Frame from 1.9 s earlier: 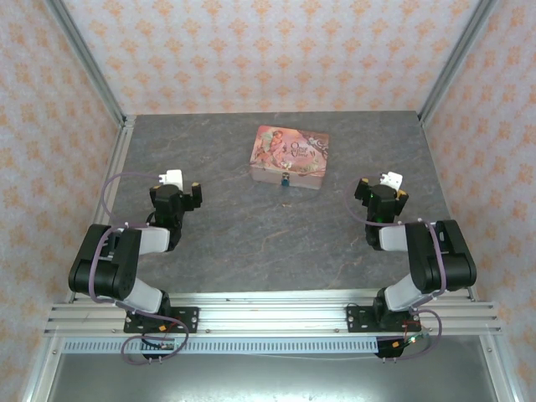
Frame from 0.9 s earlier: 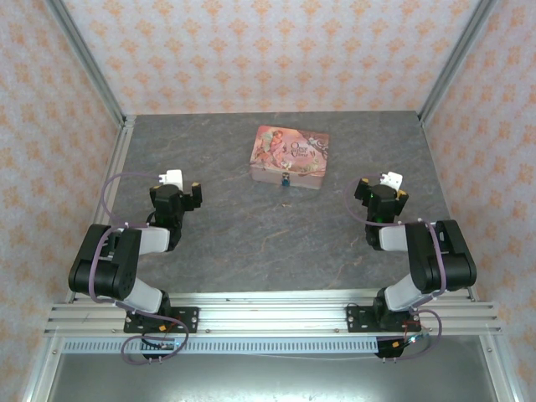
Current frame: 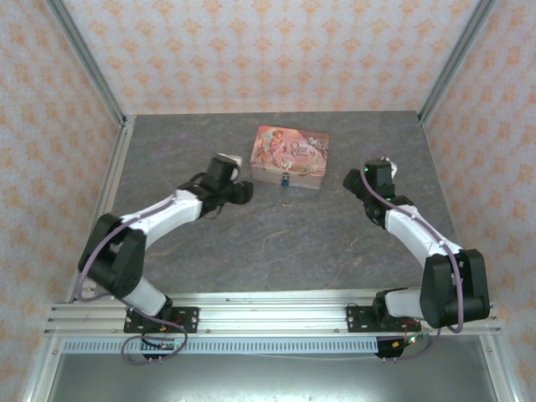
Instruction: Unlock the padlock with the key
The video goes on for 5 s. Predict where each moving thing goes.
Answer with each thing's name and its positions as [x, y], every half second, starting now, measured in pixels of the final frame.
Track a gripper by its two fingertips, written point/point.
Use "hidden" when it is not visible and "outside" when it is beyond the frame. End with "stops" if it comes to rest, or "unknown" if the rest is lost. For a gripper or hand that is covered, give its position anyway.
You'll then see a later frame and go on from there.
robot's left gripper: [229, 185]/[247, 188] [271, 202]/[283, 205] [274, 198]/[282, 201] [274, 200]/[282, 202] [275, 200]/[283, 202] [278, 198]/[284, 198] [283, 199]/[290, 198] [280, 203]/[288, 202] stops
robot's right gripper: [353, 177]/[372, 189] [333, 207]/[350, 217] [331, 209]/[349, 219] [331, 210]/[348, 219] stops

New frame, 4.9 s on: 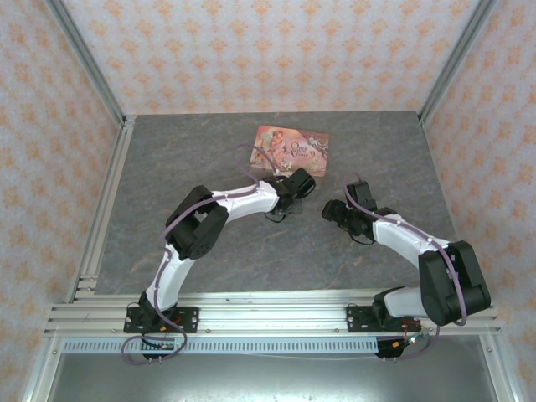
robot's left gripper: [282, 205]/[288, 205] [280, 204]/[280, 204] [272, 209]/[272, 209] [276, 208]/[276, 208] [274, 210]/[274, 210] [273, 216]/[273, 216] stops
robot's right gripper: [328, 212]/[345, 221] [328, 212]/[345, 221] [325, 212]/[340, 222] [313, 205]/[320, 211] [288, 203]/[291, 205] [284, 204]/[286, 205] [281, 210]/[285, 212] stops

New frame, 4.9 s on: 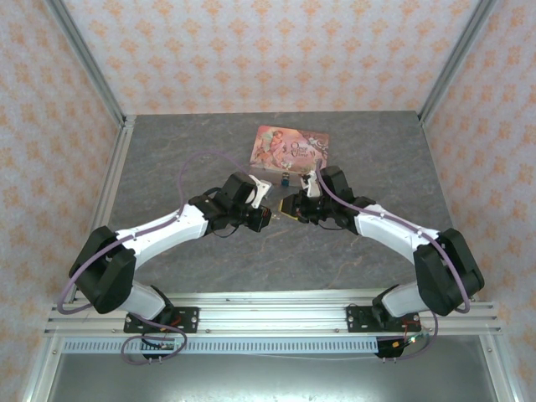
robot's left gripper: [269, 217]/[269, 217] [270, 217]/[270, 217] [270, 218]/[270, 218] [270, 218]/[271, 218] [270, 218]/[271, 218] [271, 218]/[271, 218] [270, 218]/[270, 218] [254, 211]/[266, 218] [252, 202]/[262, 210] [264, 208]/[269, 213] [258, 201]/[262, 205]
robot's right gripper: [279, 209]/[283, 211] [279, 211]/[282, 213] [277, 213]/[281, 216] [278, 213]/[283, 216] [279, 213]/[282, 216] [278, 214]/[280, 215] [278, 213]/[279, 213] [279, 204]/[280, 204] [276, 207]/[276, 207] [273, 208]/[274, 208] [273, 200]/[273, 200]

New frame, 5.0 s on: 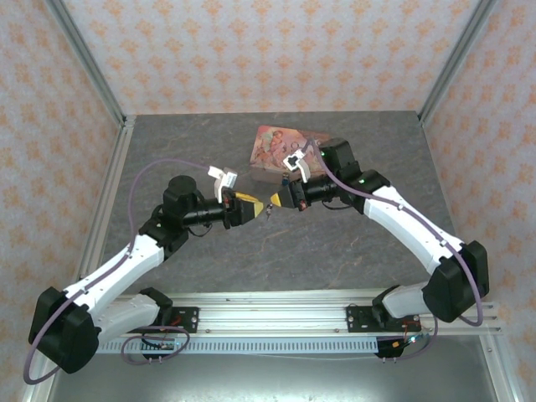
pink illustrated tin box: [289, 157] [289, 157] [289, 157] [289, 157] [289, 157] [289, 157] [289, 156] [288, 153] [286, 157] [284, 165] [282, 173]
small silver keys on a ring: [269, 209] [266, 201] [266, 200] [262, 201] [251, 203] [241, 203] [238, 200] [239, 199] [242, 204] [247, 211] [252, 219]
robot's left gripper: [258, 201]/[262, 205] [262, 202]/[265, 205] [266, 204]/[266, 204] [264, 204]/[264, 204] [251, 204]/[251, 204] [240, 205]/[241, 205] [237, 203]/[237, 203] [238, 202]/[238, 202] [238, 204]/[238, 204] [237, 215]/[237, 215] [249, 225]/[249, 225]
robot's right gripper: [273, 200]/[273, 200] [269, 194]/[269, 194] [269, 193]/[269, 193] [268, 193]/[272, 192] [287, 181]/[300, 182] [286, 189]/[301, 190] [279, 180]/[294, 182] [280, 177]/[292, 179] [284, 175]/[288, 176] [284, 184]/[287, 184] [277, 193]/[280, 193]

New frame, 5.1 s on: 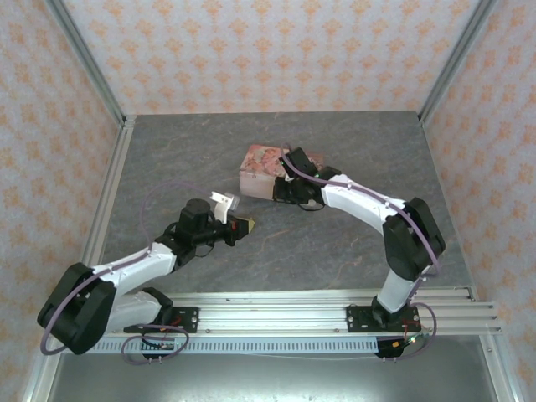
small blue padlock: hidden [273, 194] [271, 190] [271, 190] [274, 194] [281, 204] [283, 209] hidden hidden hidden hidden
small silver keys on a ring: [253, 220] [257, 213] [262, 207] [267, 203] [265, 204] [255, 213] [248, 216] [244, 218] stops
robot's left gripper: [252, 223]/[252, 223] [257, 215]/[257, 215] [262, 212]/[262, 212] [268, 204]/[268, 204] [268, 207]/[268, 207] [255, 217]/[255, 217] [246, 220]/[246, 220] [243, 222]/[243, 222] stops
robot's right gripper: [277, 194]/[279, 195] [274, 194]/[276, 195] [274, 191]/[275, 191] [273, 190]/[273, 191] [276, 194]/[276, 194] [288, 213]/[288, 213] [286, 210]/[296, 210] [279, 209]/[293, 208] [276, 210]/[291, 208] [276, 206]/[290, 206] [277, 204]/[287, 204]

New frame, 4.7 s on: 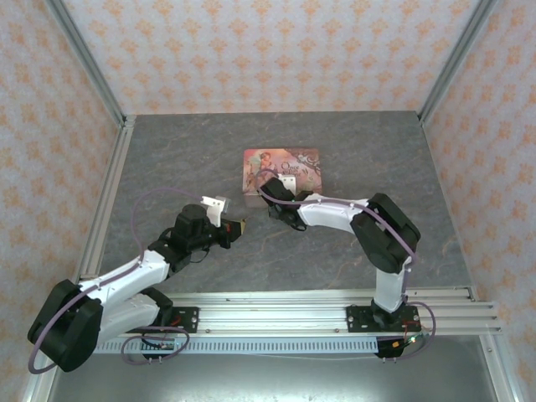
small silver keys on a ring: [245, 219] [245, 220] [248, 218] [253, 213] [259, 212] [262, 212] [261, 207] [261, 204] stops
robot's left gripper: [243, 225]/[243, 225] [243, 225]/[243, 225] [244, 223]/[244, 223] [254, 216]/[254, 216] [260, 215]/[260, 215] [262, 216]/[262, 216] [261, 210]/[261, 210] [261, 210]/[261, 210] [262, 205]/[262, 205] stops
robot's right gripper: [277, 205]/[289, 205] [278, 202]/[283, 202] [274, 202]/[278, 202] [278, 197]/[281, 198] [273, 194]/[276, 196] [271, 193]/[274, 194] stops

